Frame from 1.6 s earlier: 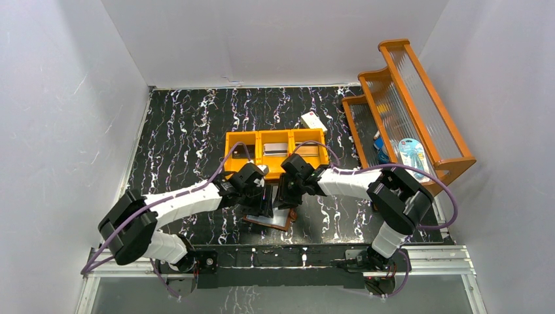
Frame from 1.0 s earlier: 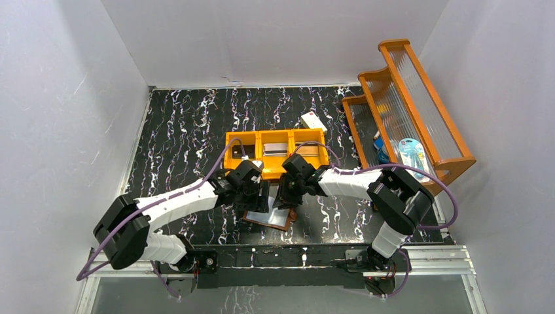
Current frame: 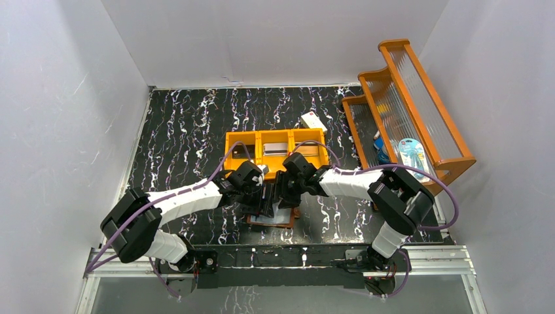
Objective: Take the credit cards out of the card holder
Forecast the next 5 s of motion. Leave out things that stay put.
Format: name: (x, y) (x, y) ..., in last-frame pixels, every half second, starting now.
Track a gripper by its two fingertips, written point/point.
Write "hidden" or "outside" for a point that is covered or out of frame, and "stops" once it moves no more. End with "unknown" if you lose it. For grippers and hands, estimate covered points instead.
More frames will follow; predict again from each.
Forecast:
brown card holder: (271, 213) (272, 212) (273, 212) (272, 212) (271, 212) (272, 212) (273, 213) (280, 215) (284, 217) stops
robot's left gripper: (262, 215)/(274, 216) (265, 215)/(277, 217) (258, 212)/(272, 213) (263, 208)/(276, 209) (262, 207)/(276, 208) (265, 206)/(278, 207) (270, 211)/(282, 211) (276, 211)/(287, 211) (285, 211)/(295, 211) (296, 218)/(303, 219) (297, 224)/(303, 224)
robot's right gripper: (268, 204)/(279, 207) (274, 205)/(279, 207) (277, 208)/(279, 208) (275, 208)/(277, 209) (274, 207)/(277, 209) (274, 207)/(277, 209) (272, 205)/(278, 208) (279, 206)/(288, 211) (287, 203)/(298, 209) (302, 203)/(307, 207) (299, 202)/(302, 204)

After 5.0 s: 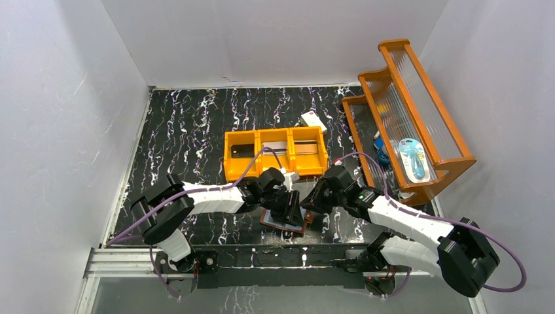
brown card holder: (285, 218) (285, 218) (284, 217) (280, 215) (277, 213) (272, 213) stops
robot's left gripper: (298, 224)/(304, 224) (294, 224)/(300, 225) (267, 199)/(277, 200) (258, 205)/(269, 206) (243, 206)/(255, 204) (244, 206)/(256, 205) (254, 208)/(266, 207) (255, 208)/(266, 207) (253, 209)/(265, 208) (254, 209)/(266, 208) (263, 211)/(270, 210)
robot's right gripper: (301, 204)/(303, 206) (295, 206)/(298, 209) (286, 211)/(292, 214) (273, 207)/(282, 210) (268, 209)/(281, 210) (273, 210)/(278, 211) (270, 210)/(271, 210) stops

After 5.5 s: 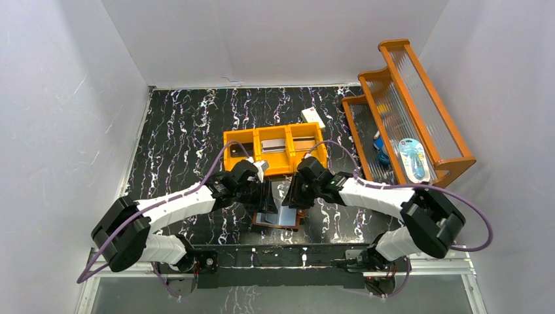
black credit card: hidden (287, 213) (287, 213) (286, 213) (285, 213) (282, 213) (280, 213) stops
robot's left gripper: (270, 211)/(277, 211) (284, 213)/(291, 214) (273, 206)/(283, 207) (262, 203)/(275, 203) (270, 206)/(283, 206) (273, 211)/(285, 211) (274, 213)/(285, 213) (274, 214)/(279, 213) (272, 214)/(272, 214) stops
robot's right gripper: (282, 204)/(289, 206) (294, 199)/(301, 202) (296, 198)/(304, 202) (287, 208)/(294, 211) (291, 214)/(297, 217) (289, 214)/(293, 216) (287, 214)/(291, 216) (286, 214)/(290, 216) (284, 213)/(288, 215) (287, 209)/(292, 211) (280, 210)/(283, 212)

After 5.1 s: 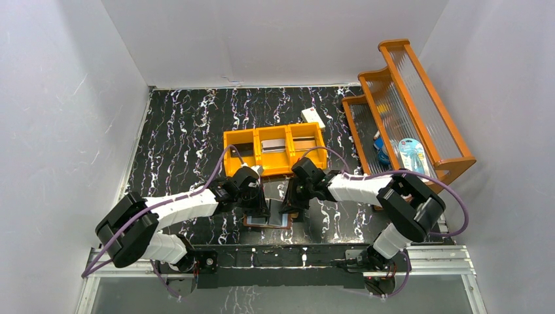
black credit card: (276, 213) (274, 213) (272, 213) (271, 212) (269, 212) (269, 212) (269, 212) (269, 211) (267, 206) (254, 190) (244, 178)
robot's left gripper: (271, 214)/(271, 214) (268, 213)/(268, 213) (268, 214)/(269, 214) (266, 213)/(266, 213) (264, 213)/(264, 213) (265, 213)/(265, 213) (269, 212)/(271, 211) (269, 211)/(269, 211) (266, 204)/(266, 204) (251, 183)/(251, 183) (239, 184)/(239, 184)
robot's right gripper: (280, 210)/(283, 212) (280, 212)/(283, 213) (280, 212)/(282, 213) (280, 211)/(282, 212) (280, 209)/(283, 210) (274, 210)/(278, 212) (274, 211)/(278, 212) (275, 211)/(278, 212) (274, 211)/(278, 212) (270, 202)/(275, 203) (268, 210)/(272, 211)

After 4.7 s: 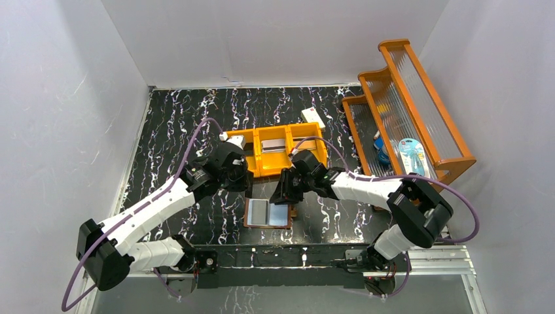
robot's left gripper: (249, 184)/(249, 184) (239, 183)/(239, 183) (242, 166)/(242, 166) (239, 155)/(239, 155) (239, 148)/(239, 148) (240, 142)/(240, 142) (243, 145)/(243, 145) (242, 143)/(244, 147) (241, 143)/(243, 149) (239, 140)/(244, 148) (216, 117)/(238, 125)
robot's right gripper: (270, 201)/(275, 203) (268, 210)/(273, 211) (272, 199)/(277, 200) (288, 196)/(293, 197) (298, 195)/(304, 197) (300, 197)/(306, 199) (302, 199)/(308, 201) (302, 201)/(308, 202) (302, 201)/(308, 203) (301, 202)/(307, 204) (293, 197)/(302, 201)

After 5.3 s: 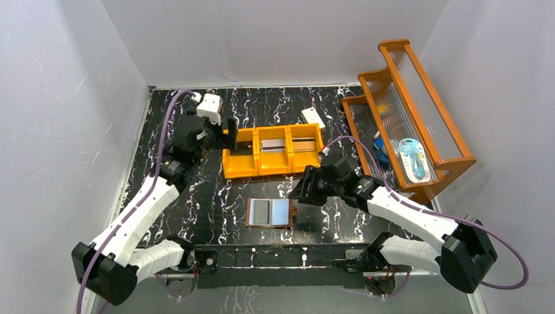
robot's left gripper: (213, 124)/(236, 129) (232, 178)/(249, 177) (242, 199)/(255, 195) (248, 206)/(259, 202) (251, 208)/(259, 207) (255, 212)/(257, 211) (255, 212)/(256, 212) (255, 212)/(256, 212) (254, 212)/(256, 212) (251, 212)/(259, 212) (259, 204)/(269, 203)
robot's right gripper: (289, 196)/(299, 200) (274, 198)/(283, 202) (264, 208)/(272, 211) (265, 212)/(271, 214) (266, 212)/(270, 214) (266, 212)/(270, 214) (268, 213)/(270, 214) (268, 213)/(271, 215) (271, 214)/(271, 214) (273, 214)/(274, 214) (273, 213)/(276, 215)

